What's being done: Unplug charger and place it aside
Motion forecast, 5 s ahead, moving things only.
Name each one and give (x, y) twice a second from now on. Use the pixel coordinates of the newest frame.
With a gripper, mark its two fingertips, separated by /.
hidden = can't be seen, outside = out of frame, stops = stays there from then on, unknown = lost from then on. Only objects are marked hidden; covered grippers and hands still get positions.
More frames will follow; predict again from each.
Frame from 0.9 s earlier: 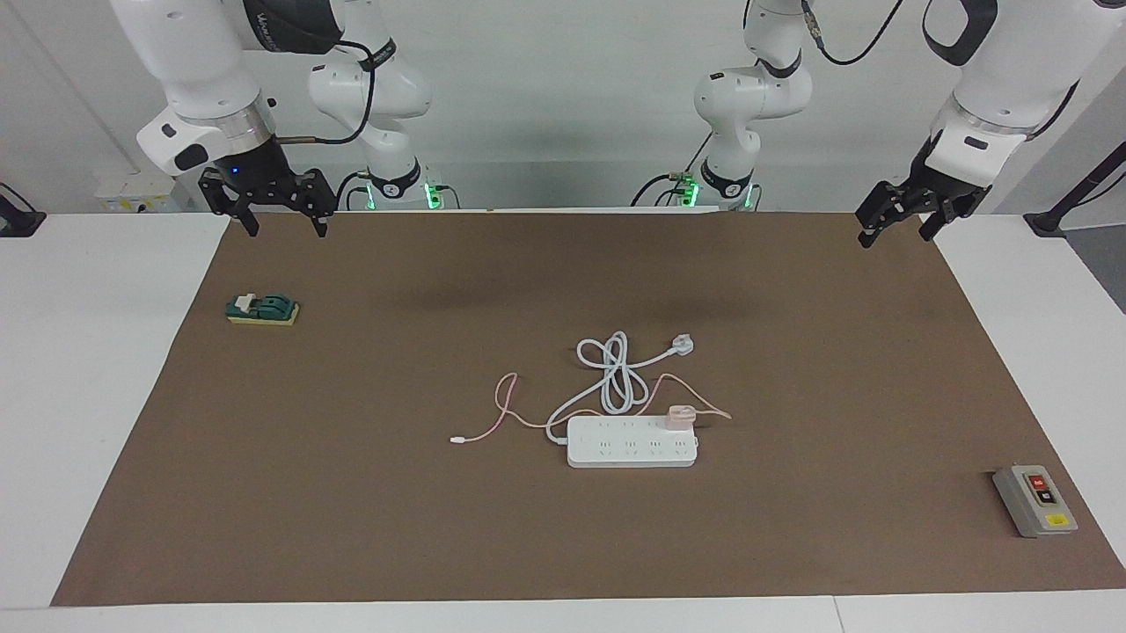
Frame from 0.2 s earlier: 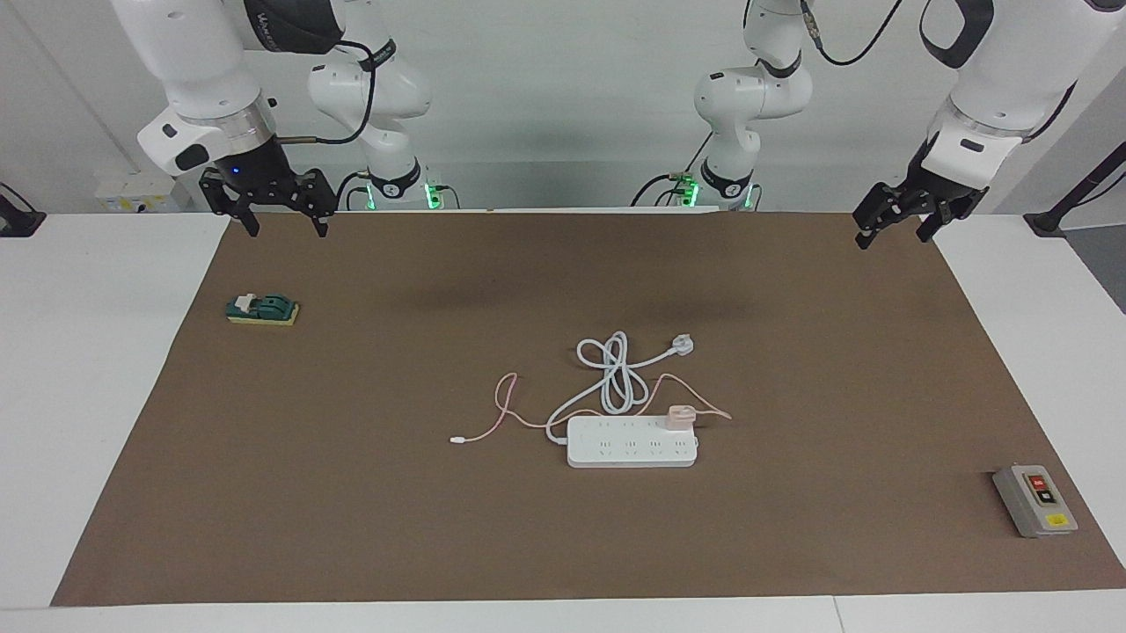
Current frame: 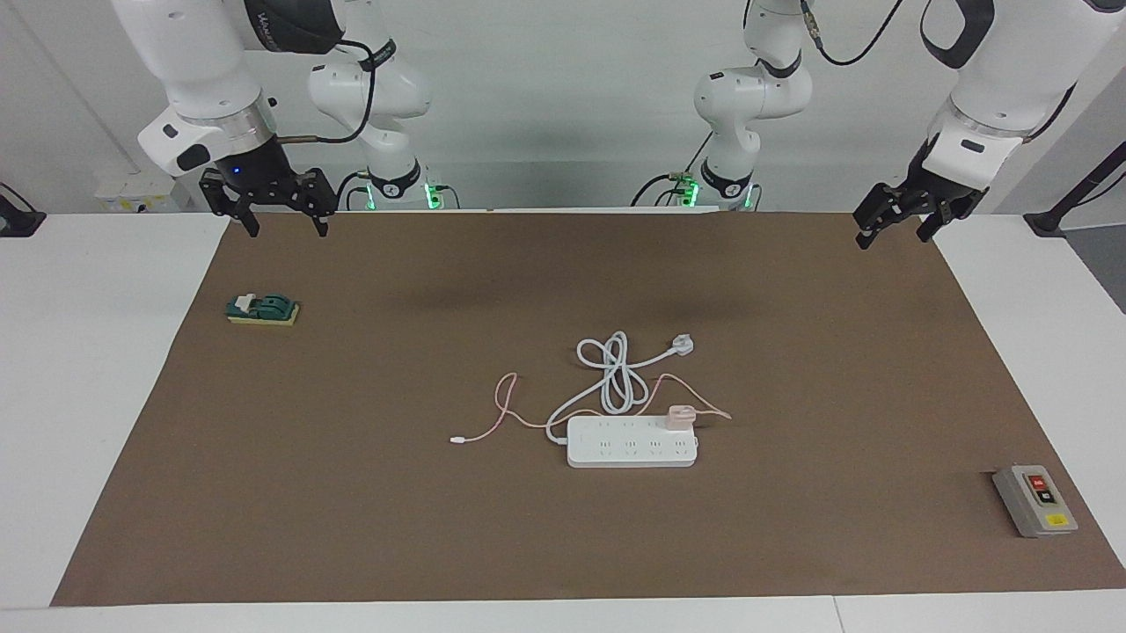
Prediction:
robot's left gripper: (866, 243)/(922, 236) (862, 277)/(897, 251) (747, 394)/(751, 348) (703, 446)/(701, 397) (687, 444)/(687, 399) (687, 429)/(687, 413) stops
robot's right gripper: (258, 231)/(321, 231) (286, 232)/(345, 234) (410, 285)/(443, 309) (499, 347)/(510, 389) (557, 394)/(564, 442) (581, 419)/(589, 468) (590, 418)/(599, 466) (574, 416)/(584, 465) (591, 416)/(601, 464) stops

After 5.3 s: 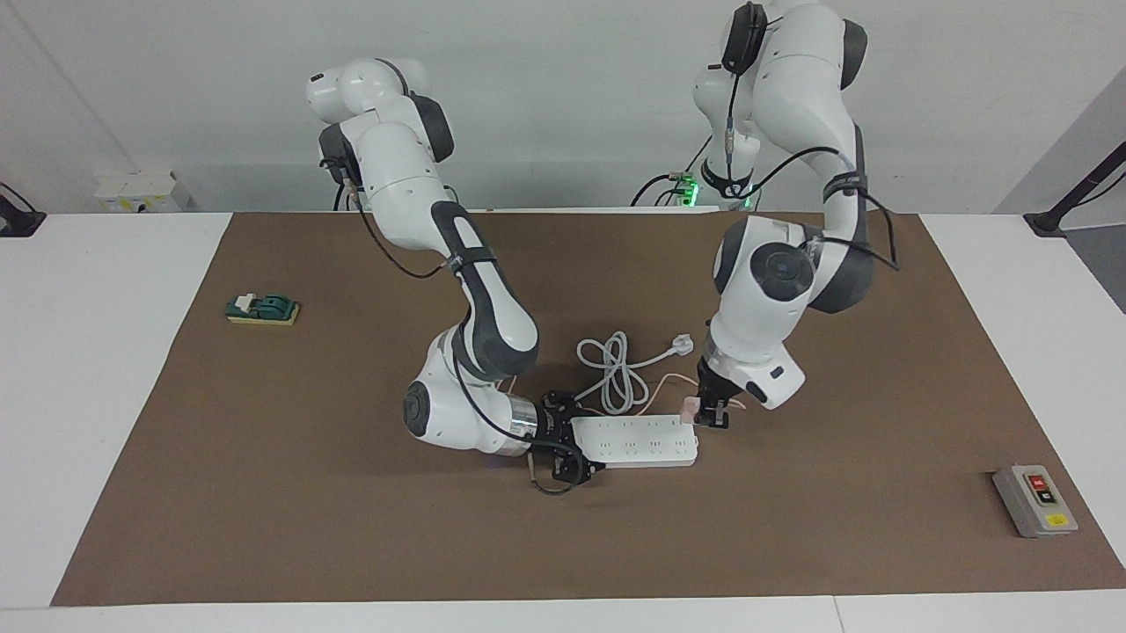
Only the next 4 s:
pink charger with cable: (695, 410) (795, 377) (879, 351) (861, 373) (870, 371) stops
robot's left gripper: (704, 421)/(703, 405) (811, 369)/(809, 354) (897, 360)/(901, 347) (881, 363)/(890, 339) (884, 363)/(911, 336) (906, 337)/(952, 320) (897, 241)/(952, 227) (871, 228)/(928, 220) (859, 228)/(918, 224)
robot's right gripper: (591, 419)/(601, 465) (591, 419)/(601, 465) (546, 400)/(559, 450) (426, 321)/(460, 356) (280, 280)/(343, 276) (232, 263)/(299, 258) (249, 231)/(313, 227) stops

